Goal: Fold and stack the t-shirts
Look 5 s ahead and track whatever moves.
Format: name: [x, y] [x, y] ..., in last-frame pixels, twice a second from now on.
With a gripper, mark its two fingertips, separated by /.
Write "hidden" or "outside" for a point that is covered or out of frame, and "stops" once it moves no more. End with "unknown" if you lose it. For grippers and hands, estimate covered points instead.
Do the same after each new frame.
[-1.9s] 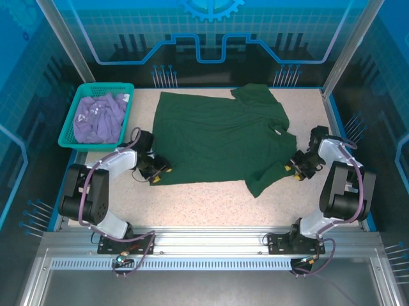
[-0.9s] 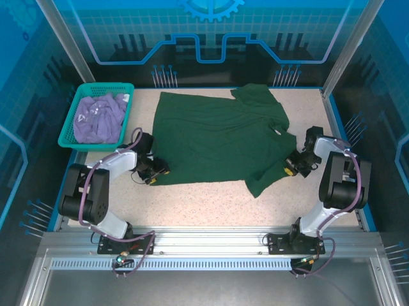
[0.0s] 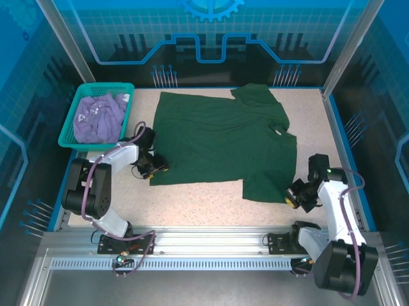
dark green t-shirt: [227, 143] [227, 147] [227, 147] [227, 147] [227, 148] [227, 149] [227, 147] [226, 140] [225, 135] stops
robot's left gripper: [154, 175]/[165, 170] [151, 174]/[164, 168] [144, 187]/[153, 180] [145, 190]/[153, 183] [145, 188]/[147, 187] [146, 186]/[146, 186] [145, 181]/[145, 180] [148, 158]/[148, 158] [149, 150]/[150, 150] [146, 152]/[147, 151] [139, 146]/[152, 136]
robot's right gripper: [288, 202]/[289, 202] [286, 213]/[286, 213] [284, 214]/[285, 215] [284, 215]/[284, 216] [285, 215]/[286, 215] [286, 217]/[286, 217] [284, 200]/[284, 201] [274, 160]/[275, 160] [266, 136]/[267, 136] [271, 134]/[271, 134] [267, 126]/[280, 132]

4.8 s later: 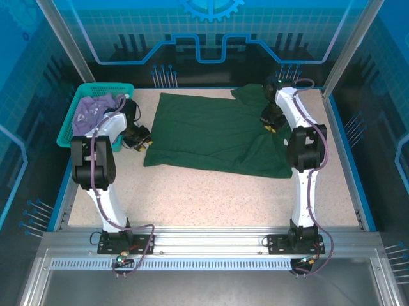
dark green t-shirt: [224, 133] [224, 133] [224, 133] [224, 133] [219, 137] [218, 140] [217, 143] [216, 146] stops
robot's left gripper: [144, 148]/[149, 145] [149, 141]/[157, 135] [157, 162]/[163, 159] [147, 164]/[154, 162] [140, 177]/[148, 174] [141, 167]/[151, 161] [155, 170]/[160, 168] [147, 187]/[153, 183] [167, 155]/[181, 149] [237, 159]/[247, 159] [237, 161]/[244, 162]
robot's right gripper: [270, 130]/[273, 131] [271, 129]/[283, 136] [270, 167]/[275, 170] [274, 177]/[282, 183] [278, 180]/[287, 188] [279, 168]/[287, 175] [264, 175]/[270, 178] [272, 190]/[280, 198] [271, 173]/[282, 181] [264, 181]/[272, 186] [273, 185]/[278, 189]

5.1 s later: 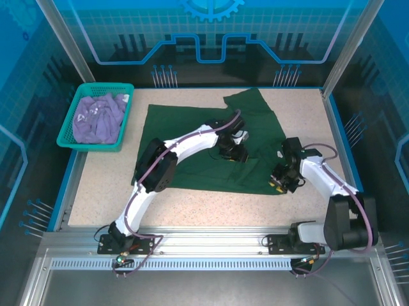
dark green t-shirt: [215, 147] [215, 147] [215, 147] [215, 147] [215, 147] [215, 147] [215, 148] [215, 148] [215, 153] [215, 158] [213, 161]
robot's left gripper: [237, 161]/[243, 162] [234, 163]/[241, 164] [236, 165]/[242, 166] [237, 165]/[237, 165] [230, 158]/[230, 158] [216, 160]/[221, 162] [201, 142]/[214, 144] [156, 182]/[165, 177] [143, 190]/[150, 182] [146, 173]/[157, 165] [156, 183]/[166, 178]
robot's right gripper: [273, 185]/[277, 188] [269, 183]/[273, 186] [269, 182]/[272, 185] [269, 186]/[272, 188] [270, 186]/[272, 188] [269, 185]/[272, 188] [267, 171]/[274, 176] [258, 184]/[265, 188] [264, 193]/[272, 200] [266, 182]/[278, 192] [244, 177]/[257, 184]

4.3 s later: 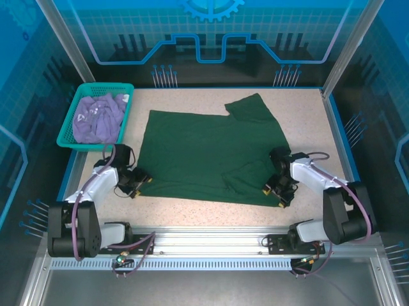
dark green t-shirt: [215, 156] [214, 160] [213, 163] [212, 167] stops
robot's left gripper: [140, 191]/[149, 181] [160, 167]/[170, 162] [150, 187]/[158, 180] [144, 200]/[151, 191] [149, 154]/[164, 142] [162, 118]/[177, 111] [149, 122]/[163, 116] [144, 124]/[158, 118] [144, 126]/[156, 120] stops
robot's right gripper: [268, 194]/[280, 204] [250, 168]/[262, 176] [245, 185]/[258, 191] [244, 193]/[258, 200] [242, 154]/[259, 162] [255, 102]/[268, 107] [250, 100]/[262, 103] [249, 105]/[258, 107] [252, 107]/[254, 107] stops

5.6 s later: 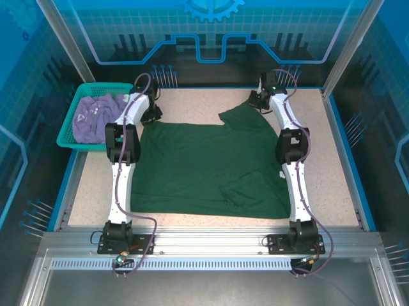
dark green t-shirt: [213, 168] [213, 167] [213, 166] [212, 168] [212, 170] [211, 177] stops
robot's left gripper: [147, 124]/[154, 121] [151, 122]/[151, 122] [151, 119]/[151, 119] [151, 119]/[151, 119] [148, 132]/[148, 131] [144, 148]/[145, 148] [142, 154]/[142, 154] [135, 158]/[140, 155] [156, 137]/[161, 135] [157, 148]/[162, 146] [148, 142]/[159, 140]
robot's right gripper: [250, 104]/[251, 104] [251, 102]/[251, 103] [253, 92]/[253, 93] [253, 98]/[253, 98] [259, 118]/[259, 118] [265, 140]/[265, 140] [268, 150]/[269, 150] [275, 156]/[279, 157] [277, 141]/[279, 142] [271, 147]/[271, 147] [273, 137]/[279, 140]

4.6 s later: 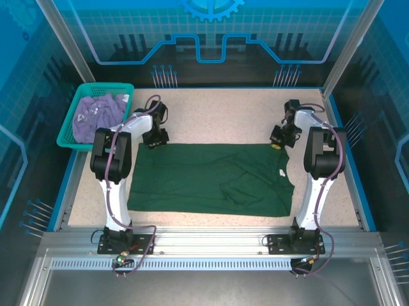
robot's left gripper: [155, 147]/[161, 145] [148, 139]/[162, 135] [178, 150]/[192, 144] [178, 162]/[193, 157] [175, 164]/[191, 160] [174, 164]/[189, 159] [173, 164]/[189, 159] [172, 163]/[188, 159] [172, 163]/[188, 159] [172, 163]/[188, 159] [190, 156]/[203, 152]
robot's right gripper: [273, 147]/[274, 147] [270, 134]/[278, 139] [240, 148]/[249, 149] [241, 147]/[248, 147] [240, 150]/[247, 149] [240, 152]/[244, 152] [243, 152]/[243, 152] [241, 153]/[242, 153] [236, 167]/[236, 167] [227, 188]/[228, 188] [250, 165]/[263, 170]

